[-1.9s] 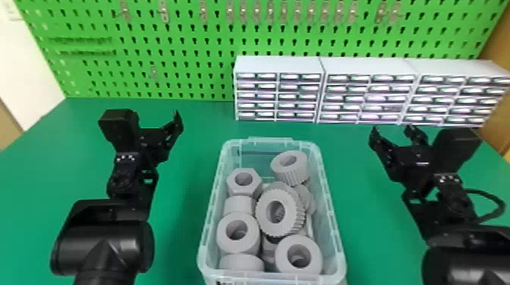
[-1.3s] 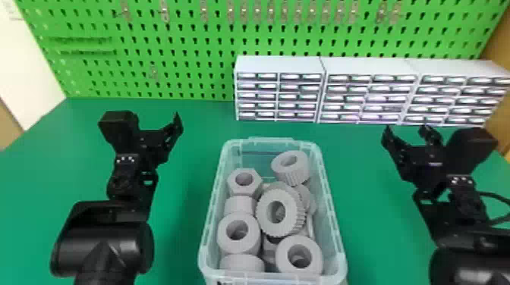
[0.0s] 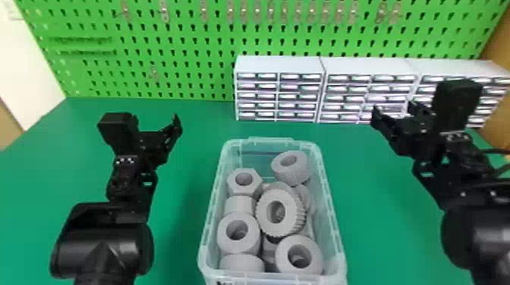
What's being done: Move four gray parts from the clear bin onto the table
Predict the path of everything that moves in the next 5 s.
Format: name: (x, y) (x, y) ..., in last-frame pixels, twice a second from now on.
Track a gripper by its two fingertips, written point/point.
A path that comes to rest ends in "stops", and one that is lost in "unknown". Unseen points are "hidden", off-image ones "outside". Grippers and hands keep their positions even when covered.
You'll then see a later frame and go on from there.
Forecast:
robot's right gripper: (377, 105)/(409, 101) (366, 104)/(397, 98) (350, 107)/(379, 100) (327, 125)/(354, 116) (307, 146)/(331, 137) (293, 160)/(316, 149) (284, 172)/(306, 162) (279, 188)/(300, 176) (275, 199)/(296, 187) (273, 205)/(294, 193) (276, 204)/(296, 192)

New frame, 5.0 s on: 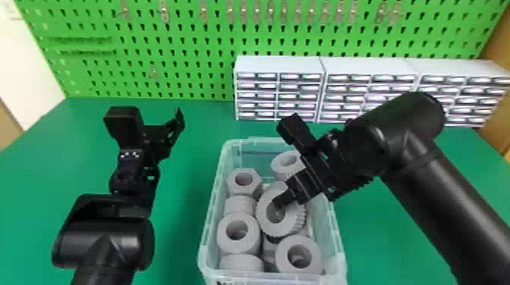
gray toothed gear: (280, 212) (277, 210) (276, 210) (275, 206) (275, 195) (280, 173) (302, 146) (337, 138) (372, 138) (396, 156) (402, 188)
robot's right gripper: (276, 204)/(296, 192) (281, 201)/(291, 196) (280, 201)/(290, 196) (279, 195)/(287, 190) (278, 185)/(286, 180) (285, 161)/(293, 157) (311, 136)/(320, 133) (350, 124)/(360, 123) (383, 129)/(393, 129) (412, 145)/(424, 145) (413, 183)/(424, 184)

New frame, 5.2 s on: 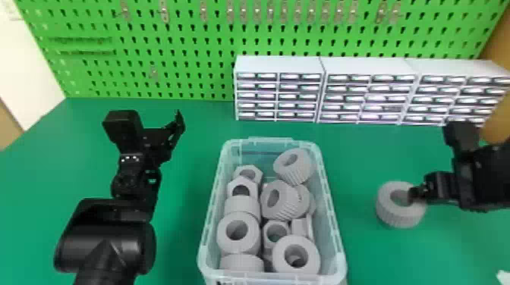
gray toothed gear: (401, 204) (401, 224) stops
robot's right gripper: (412, 197)/(423, 198) (411, 220)/(422, 222) (413, 224)/(424, 226) (406, 222)/(435, 228) (403, 202)/(432, 207) (390, 162)/(419, 165) (370, 151)/(397, 151) (349, 143)/(376, 142) (324, 131)/(352, 128) (295, 136)/(322, 131) (272, 150)/(298, 142)

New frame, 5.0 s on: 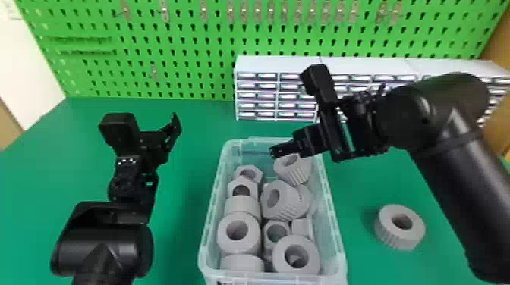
smooth gray ring: (238, 234) (238, 234) (238, 234) (238, 234) (238, 234) (238, 234) (238, 234) (240, 233) (243, 231) (245, 228) (249, 213)
robot's left gripper: (138, 116)/(175, 114) (137, 116)/(175, 114) (137, 114)/(174, 113) (137, 112)/(175, 111) (137, 110)/(175, 109) (138, 108)/(176, 107) (141, 105)/(179, 105) stops
robot's right gripper: (272, 150)/(298, 142) (254, 178)/(279, 167) (249, 199)/(273, 186) (242, 208)/(266, 194) (237, 216)/(261, 202) (236, 219)/(260, 205) (233, 220)/(256, 206) (231, 225)/(255, 210) (239, 230)/(260, 217) (247, 226)/(257, 221) (251, 211)/(260, 206)

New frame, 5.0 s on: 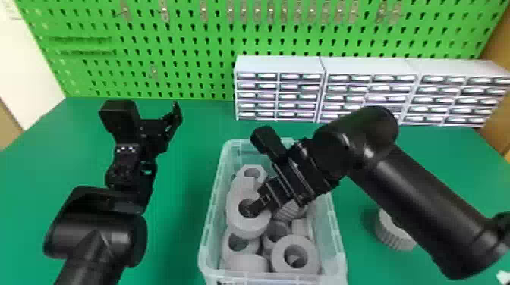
smooth gray ring: (249, 213) (263, 194) (278, 175) (296, 161) (322, 154) (346, 150) (359, 158) (358, 176) (356, 194) (355, 207) (352, 215)
robot's right gripper: (251, 211)/(260, 206) (256, 193)/(266, 188) (277, 171)/(287, 168) (299, 159)/(309, 156) (325, 153)/(335, 152) (352, 149)/(363, 149) (371, 156)/(382, 157) (370, 178)/(381, 179) (365, 199)/(376, 200) (354, 209)/(365, 210) (351, 219)/(362, 219)

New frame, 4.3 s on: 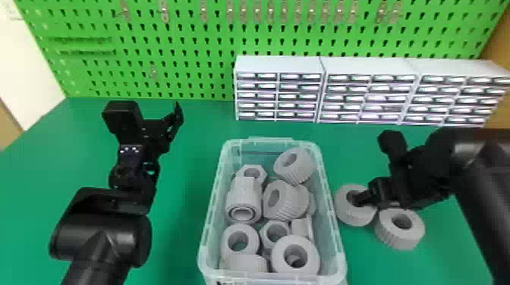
smooth gray ring: (355, 205) (353, 212) (351, 219) (352, 224) stops
robot's right gripper: (359, 206)/(370, 207) (351, 215)/(362, 215) (351, 220)/(363, 220) (349, 220)/(372, 219) (351, 209)/(374, 209) (350, 187)/(373, 186) (342, 165)/(365, 164) (324, 160)/(346, 157) (302, 168)/(323, 162) (291, 171)/(312, 164) (289, 169)/(310, 163)

